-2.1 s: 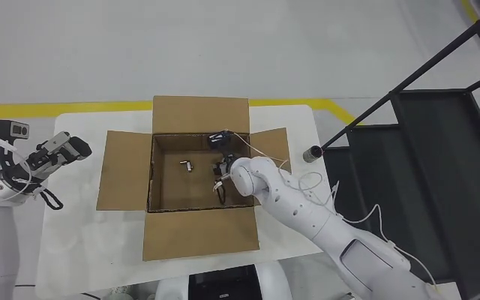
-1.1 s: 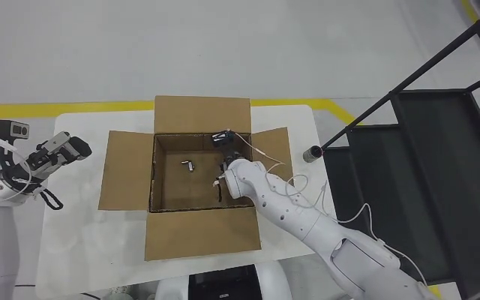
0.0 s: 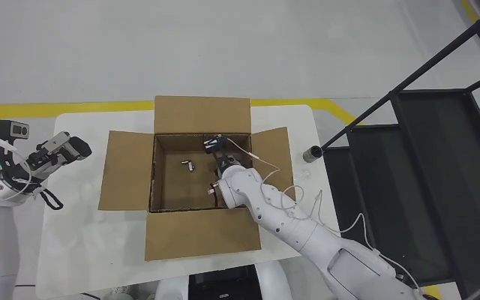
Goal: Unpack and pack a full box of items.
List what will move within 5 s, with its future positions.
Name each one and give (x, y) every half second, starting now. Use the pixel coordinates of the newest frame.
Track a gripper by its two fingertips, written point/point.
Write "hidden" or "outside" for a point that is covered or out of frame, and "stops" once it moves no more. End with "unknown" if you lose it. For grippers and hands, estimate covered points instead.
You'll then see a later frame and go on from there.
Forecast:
robot's right gripper: (219, 164)/(229, 161) (216, 164)/(223, 162) (218, 160)/(223, 157) (216, 161)/(229, 156) (219, 159)/(220, 159) (215, 157)/(216, 157) (217, 159)/(222, 157) (215, 157)/(223, 155) (213, 157)/(225, 155) (200, 153)/(231, 147) (191, 158)/(231, 153)

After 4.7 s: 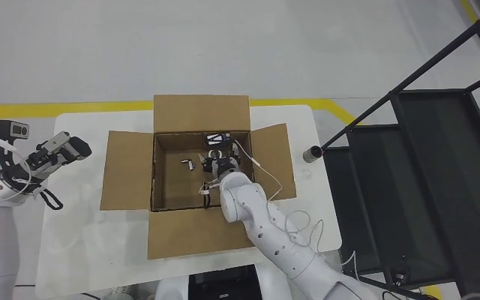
robot's right gripper: (196, 157)/(235, 148) (191, 158)/(231, 153) (193, 159)/(232, 157) (198, 153)/(237, 155) (208, 152)/(231, 153) (207, 151)/(228, 152) (204, 146)/(221, 147) (206, 149)/(225, 148) (211, 149)/(227, 149) (212, 152)/(226, 151) (216, 151)/(216, 151)

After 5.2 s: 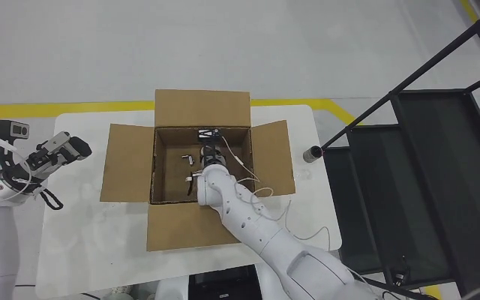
metal ring: (209, 152) (209, 158) (208, 161) (207, 163) (206, 164) (205, 163) (198, 159) (204, 154) (213, 156) (226, 155) (242, 147)
robot's right gripper: (211, 151)/(212, 151) (214, 154)/(214, 154) (213, 160)/(215, 159) (189, 167)/(223, 154) (204, 161)/(220, 156) (203, 166)/(217, 161) (204, 159)/(205, 159) (204, 149)/(205, 149) (219, 159)/(219, 159) stops

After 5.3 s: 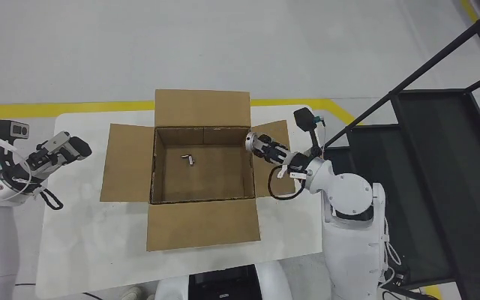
metal ring: (251, 142) (314, 151) (325, 182) (314, 195) (312, 195) (312, 195) (310, 195) (308, 195) (305, 195) hidden hidden
robot's right gripper: (252, 142)/(253, 142) (314, 152)/(314, 152) (330, 182)/(330, 182) (314, 198)/(315, 198) (317, 194)/(318, 194) (316, 193)/(316, 193) (305, 193)/(323, 196) (306, 167)/(338, 183) (271, 140)/(300, 151) (239, 140)/(278, 137) (264, 119)/(304, 123)

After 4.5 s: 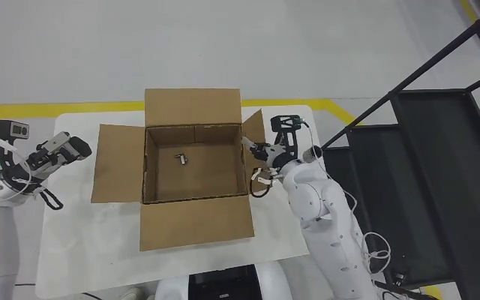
robot's right gripper: (239, 140)/(278, 137) (264, 119)/(304, 123) (197, 150)/(234, 143) (180, 177)/(217, 160) (180, 177)/(217, 160) (173, 177)/(207, 152) (160, 183)/(191, 154) (169, 167)/(192, 152) (171, 166)/(191, 155) (174, 163)/(190, 155) (179, 159)/(181, 158)

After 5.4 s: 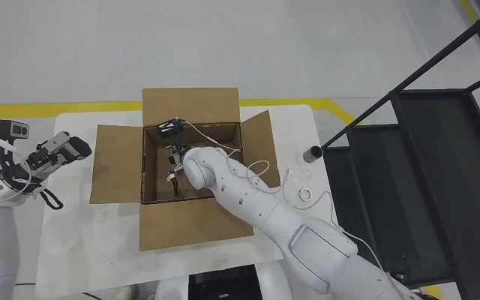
metal elbow fitting: (172, 149) (186, 155) (213, 167) (229, 178) stops
robot's right gripper: (175, 152)/(177, 151) (191, 158)/(193, 156) (214, 174)/(216, 173) (232, 187)/(233, 185) stops

